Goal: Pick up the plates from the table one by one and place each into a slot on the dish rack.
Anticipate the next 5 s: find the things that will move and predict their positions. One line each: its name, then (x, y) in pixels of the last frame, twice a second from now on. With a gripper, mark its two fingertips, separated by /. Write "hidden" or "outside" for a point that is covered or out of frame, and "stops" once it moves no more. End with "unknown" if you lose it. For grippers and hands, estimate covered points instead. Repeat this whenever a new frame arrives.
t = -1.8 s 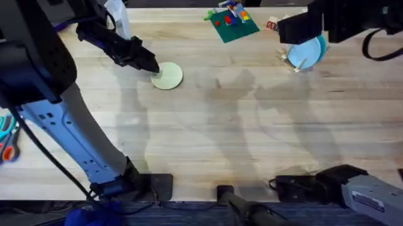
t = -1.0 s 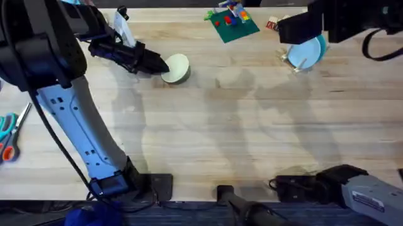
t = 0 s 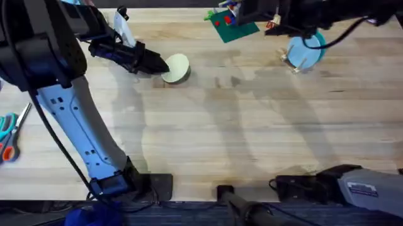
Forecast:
pale green plate: (175, 68) (175, 68) (175, 68) (175, 68) (175, 68) (174, 68) (172, 68) (171, 67) (179, 60) (194, 48) (234, 20)
robot's left gripper: (167, 69)/(167, 69) (167, 69)/(167, 69) (167, 68)/(167, 68) (167, 69)/(167, 68) (167, 68)/(167, 68) (167, 68)/(167, 68) (167, 68)/(167, 68) (163, 70)/(163, 70) (148, 52)/(148, 52) (134, 42)/(134, 42) (111, 49)/(111, 49)
robot's right gripper: (240, 22)/(267, 31) (211, 34)/(234, 45) (189, 46)/(210, 58) (177, 55)/(198, 67) (173, 55)/(192, 68) (178, 65)/(183, 69) (182, 66)/(182, 66) (177, 63)/(177, 63) (175, 56)/(175, 56) (200, 45)/(200, 45) (243, 14)/(243, 14)

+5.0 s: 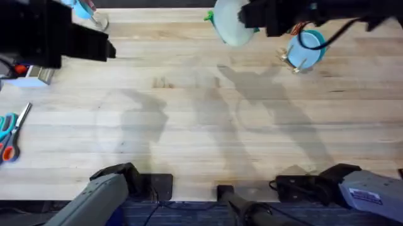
pale green plate: (234, 20) (257, 13) (275, 8) (300, 8) (346, 5) (372, 1) (366, 2) (363, 5) (357, 10) (349, 14) (344, 18)
robot's left gripper: (111, 49)/(111, 49) (87, 47)/(124, 55) (85, 50)/(129, 59) (88, 61)/(131, 69) stops
robot's right gripper: (243, 14)/(243, 14) outside (281, 0)/(281, 0) (311, 2)/(311, 2) outside outside outside outside (374, 2)/(374, 2) (358, 8)/(358, 8) (357, 10)/(357, 10)

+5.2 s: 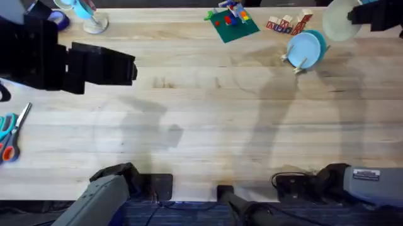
pale green plate: (342, 19) (337, 24) (331, 31) (330, 32) (326, 35) (322, 37) (319, 39) (315, 43) stops
robot's right gripper: (352, 14)/(352, 14) (346, 20)/(346, 20) (339, 27)/(339, 27) (338, 27)/(338, 27) (334, 30)/(334, 30) (330, 33)/(330, 33) (327, 33)/(328, 32) (326, 33)/(329, 32) (330, 27)/(333, 26) outside (371, 3)/outside

